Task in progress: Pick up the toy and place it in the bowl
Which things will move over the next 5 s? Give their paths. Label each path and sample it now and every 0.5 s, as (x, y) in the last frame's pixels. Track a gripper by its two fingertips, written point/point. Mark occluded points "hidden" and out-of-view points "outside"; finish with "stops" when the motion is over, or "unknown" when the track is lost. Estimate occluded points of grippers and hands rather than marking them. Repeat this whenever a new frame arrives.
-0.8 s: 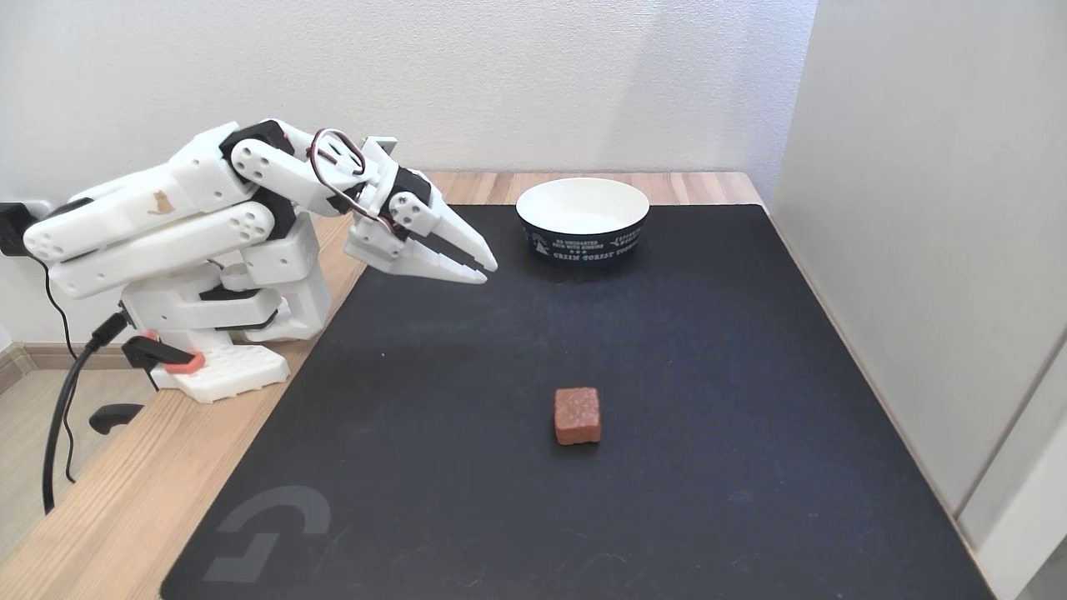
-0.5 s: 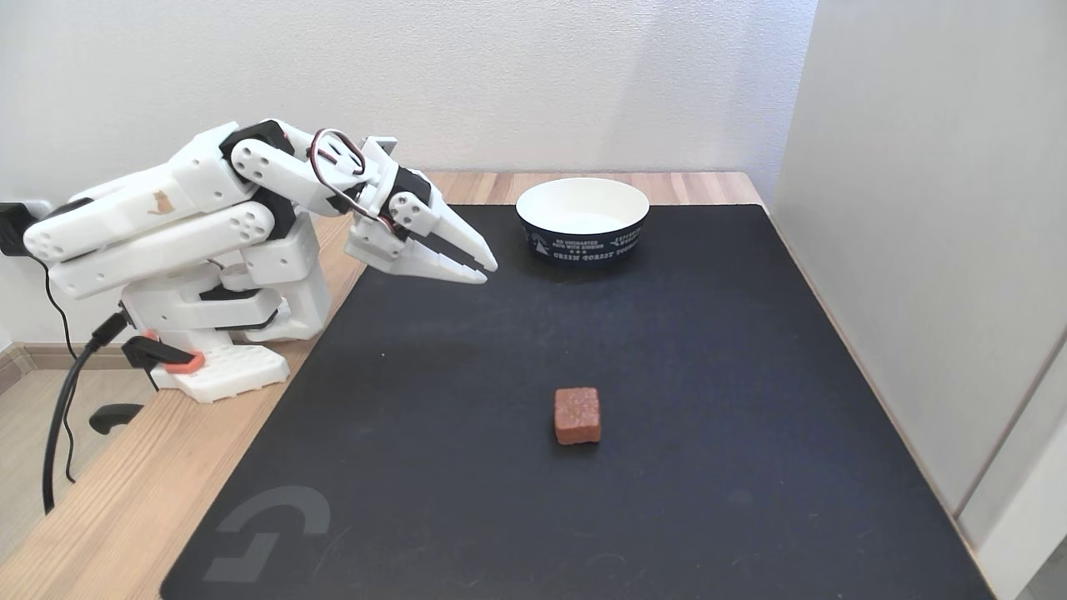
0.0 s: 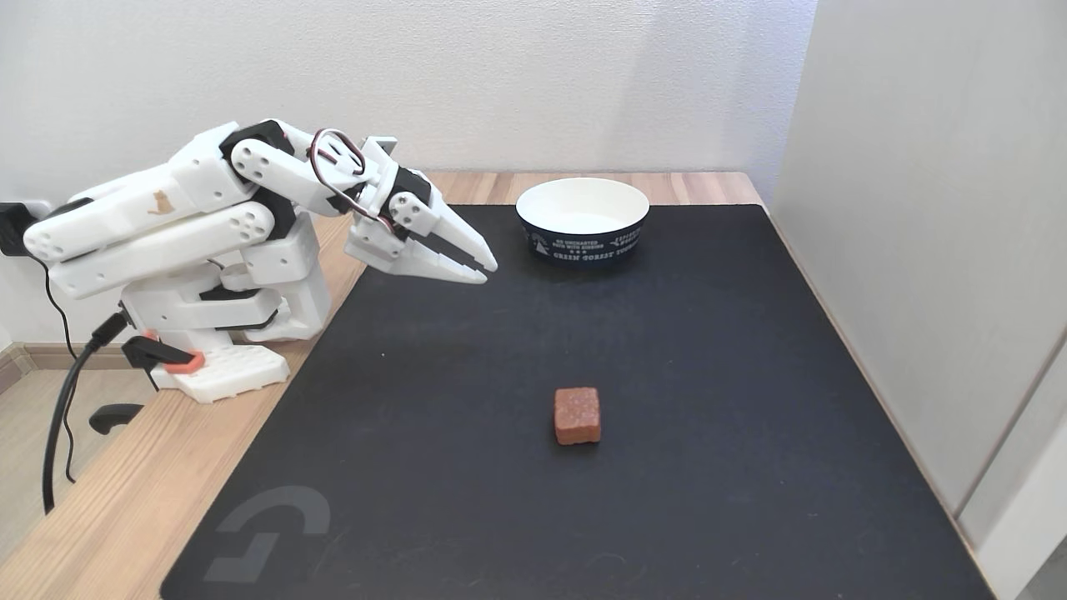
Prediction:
gripper: (488, 279)/(489, 279) (488, 279)/(489, 279) (487, 278)/(537, 211) (479, 291)/(526, 236) (469, 250)/(533, 200) (494, 334)/(582, 344) (540, 416)/(631, 433) (549, 384)/(631, 395) (524, 399)/(608, 414) (517, 423)/(600, 442) (528, 427)/(556, 432)

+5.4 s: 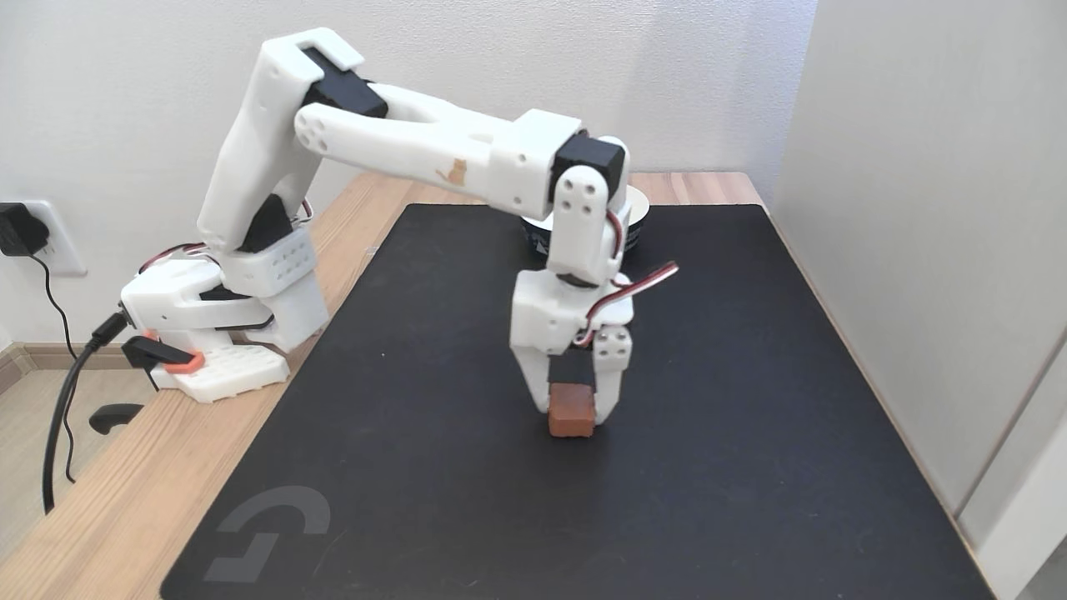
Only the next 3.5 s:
brown toy cube: (572, 410) (649, 130) (573, 149) (581, 190) (607, 235) stops
gripper: (550, 414)/(560, 415) (637, 151)/(645, 145) (566, 167)/(571, 162) (566, 197)/(571, 193) (570, 189)/(591, 168) (556, 190)/(556, 189) (497, 284)/(497, 284) (485, 299)/(485, 299)

